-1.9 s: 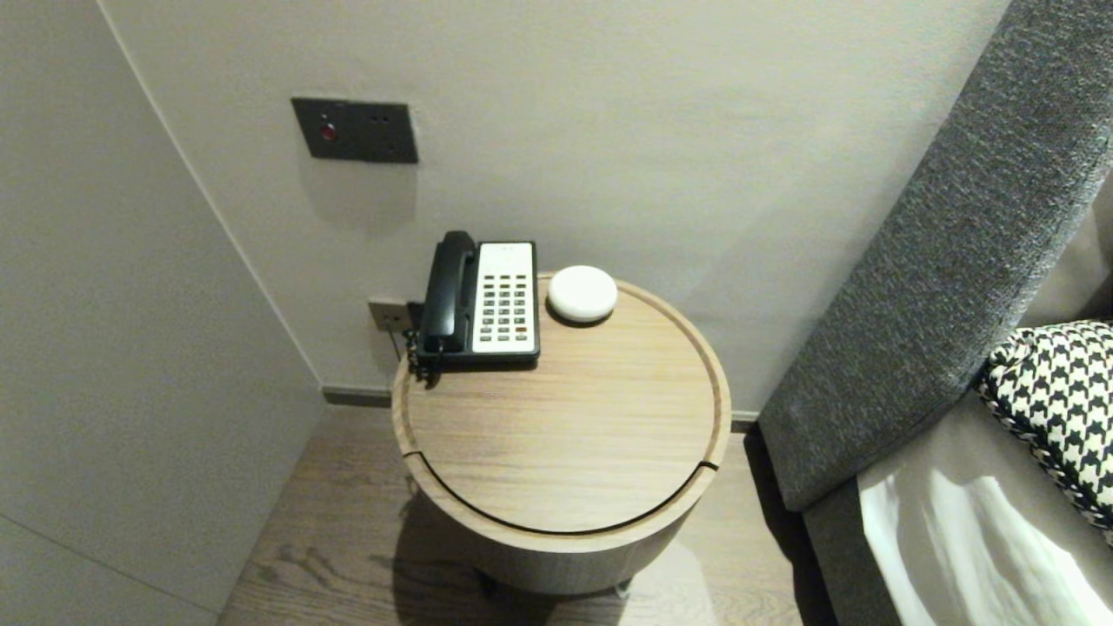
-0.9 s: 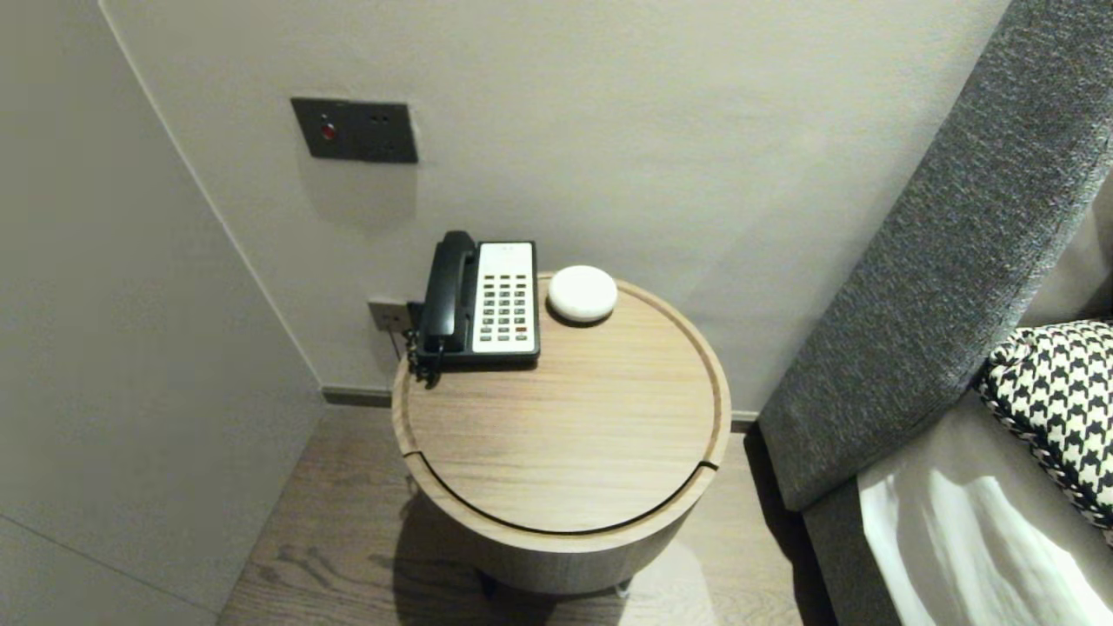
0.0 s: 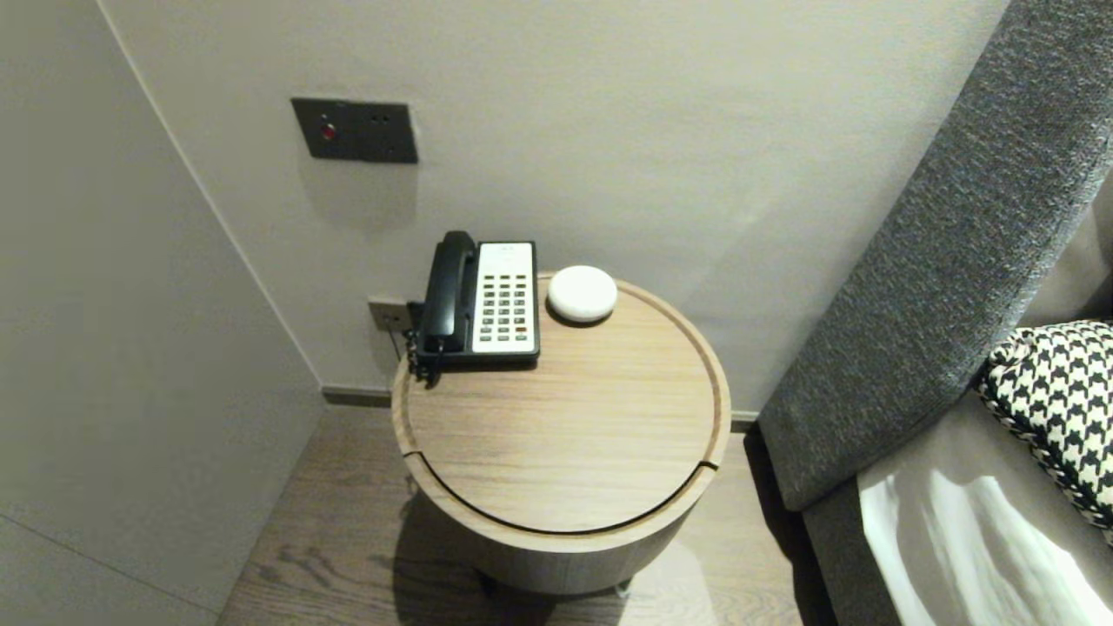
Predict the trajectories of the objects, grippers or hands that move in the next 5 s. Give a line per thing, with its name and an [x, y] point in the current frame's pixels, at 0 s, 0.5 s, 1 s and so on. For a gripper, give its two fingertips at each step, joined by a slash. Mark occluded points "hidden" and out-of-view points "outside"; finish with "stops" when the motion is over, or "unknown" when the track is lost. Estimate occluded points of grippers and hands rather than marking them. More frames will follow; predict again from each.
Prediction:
round wooden nightstand drawer: [560, 487] [560, 487] [560, 487] [560, 487] [560, 487] [560, 494] [560, 518] [559, 550] [558, 578] [558, 582] [557, 597]
white round lidded container: hidden hidden hidden hidden hidden hidden [522, 516] [521, 543] [520, 573] [518, 579] [517, 597]
robot's right gripper: outside [904, 297]/[907, 299] [750, 429]/[753, 430] [705, 444]/[707, 445] [695, 458]/[697, 458] [701, 479]/[704, 480] [702, 498]/[705, 499] [712, 537]/[714, 538] [719, 560]/[722, 560] [724, 568]/[727, 568] [725, 590]/[728, 590]

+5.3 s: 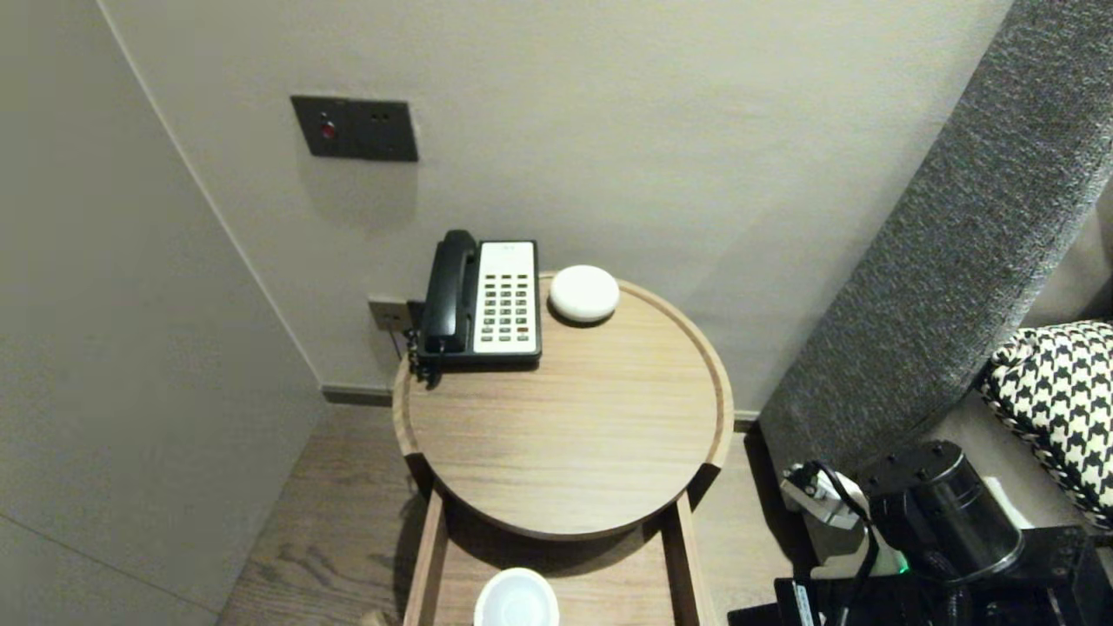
robot's right gripper: [736, 620]/[738, 620] outside [745, 613]/[747, 613] [719, 527]/[722, 527] [653, 527]/[656, 526] [601, 566]/[612, 560] [549, 618]/[608, 576] outside/[590, 574] outside/[576, 583] outside/[572, 587] outside/[562, 588]

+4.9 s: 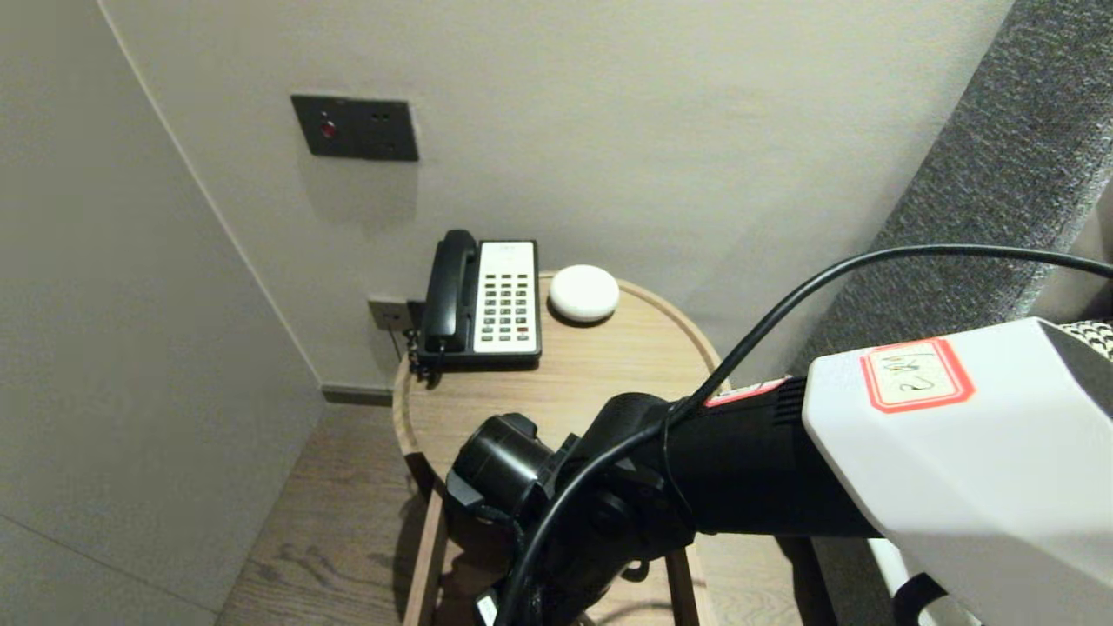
white round lidded container: [515, 624] [515, 624] [516, 624] [519, 624] [523, 624] [535, 624] [549, 623] [566, 610] [592, 554] [608, 491] [618, 473]
robot's right gripper: outside/[562, 588] outside/[560, 588] outside/[554, 583] outside/[551, 570] outside/[543, 578] outside/[553, 585] outside/[568, 584] [514, 616]/[582, 559] [531, 548]/[601, 498] [559, 476]/[625, 443] [586, 435]/[650, 412]

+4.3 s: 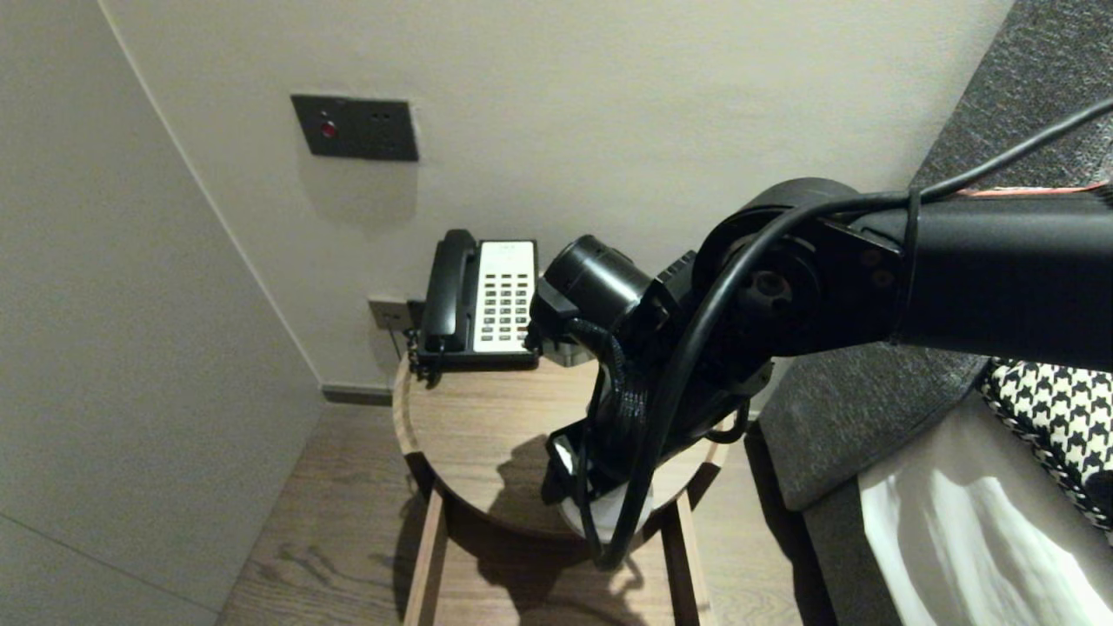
white round lidded container: [605, 497] [615, 479] [625, 461] [630, 448] [628, 447] [629, 446] [639, 442] [649, 438] stops
robot's right gripper: [553, 494]/[620, 456] [575, 444]/[640, 418] [589, 436]/[652, 414] [585, 450]/[646, 425] [584, 454]/[644, 429] [577, 447]/[643, 421] [573, 442]/[650, 412] [568, 395]/[648, 373] [579, 335]/[662, 324] [695, 264]/[747, 266] [842, 382]/[845, 382]

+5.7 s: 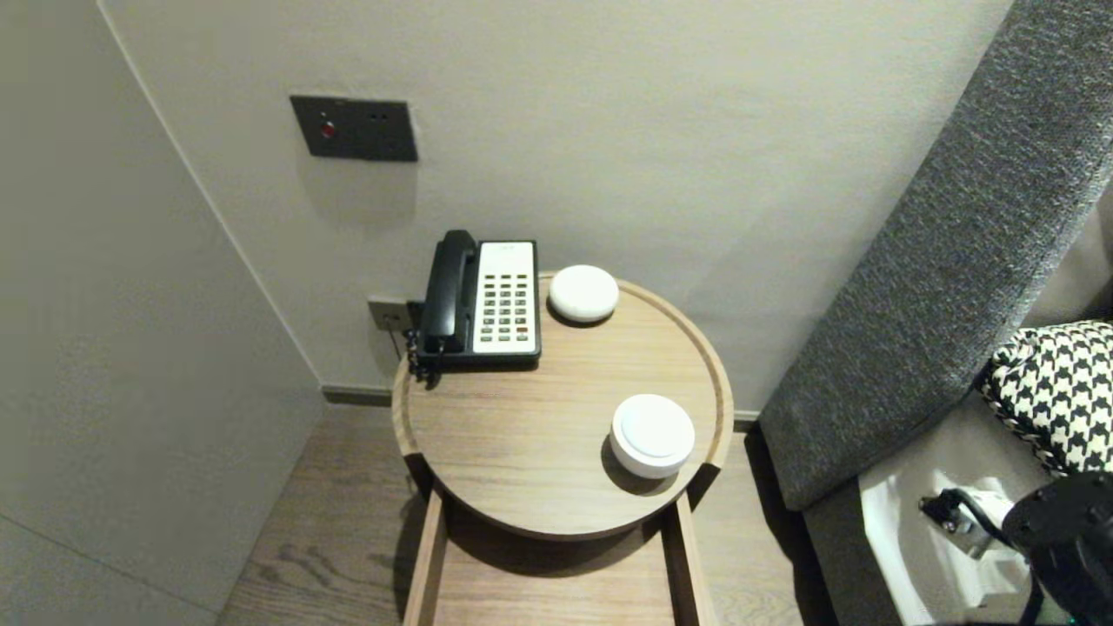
round wooden nightstand drawer: [556, 619] [556, 619] [556, 619] [556, 598] [558, 558] [560, 514] [560, 490] stops
robot's right gripper: outside outside outside outside [714, 583]/[717, 582] [708, 522]/[711, 522] [701, 493]/[704, 493] [710, 505]/[713, 505] [786, 539]/[789, 539] [896, 495]/[899, 496] [1012, 498]/[1016, 499]

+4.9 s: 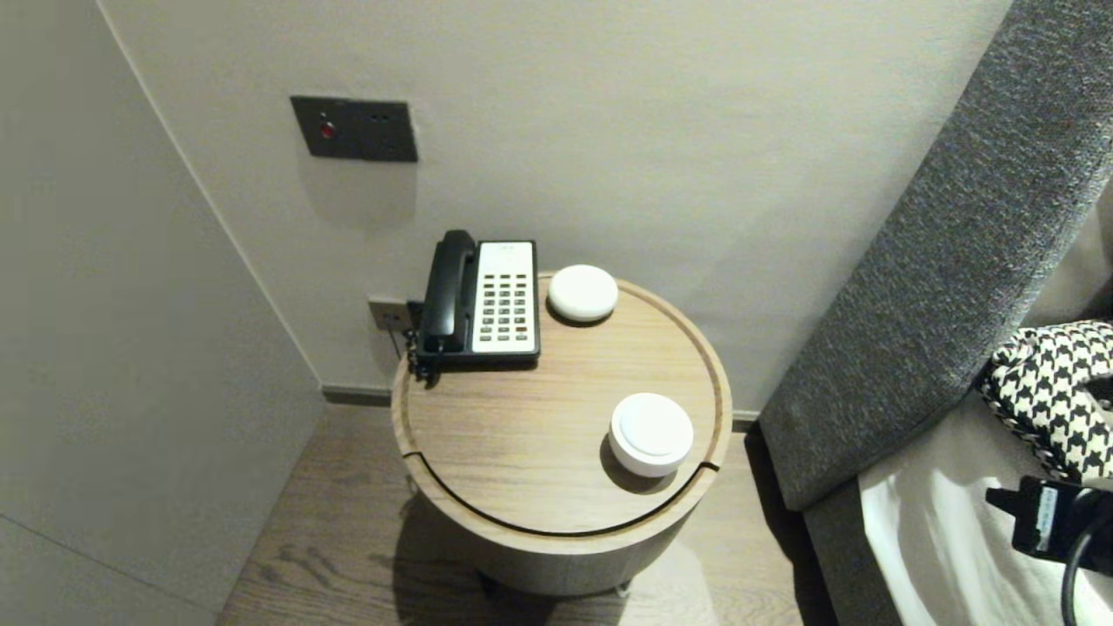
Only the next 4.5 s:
robot's right gripper: [994, 495]/[998, 496] [1101, 583]/[1106, 584] outside outside outside outside outside stops

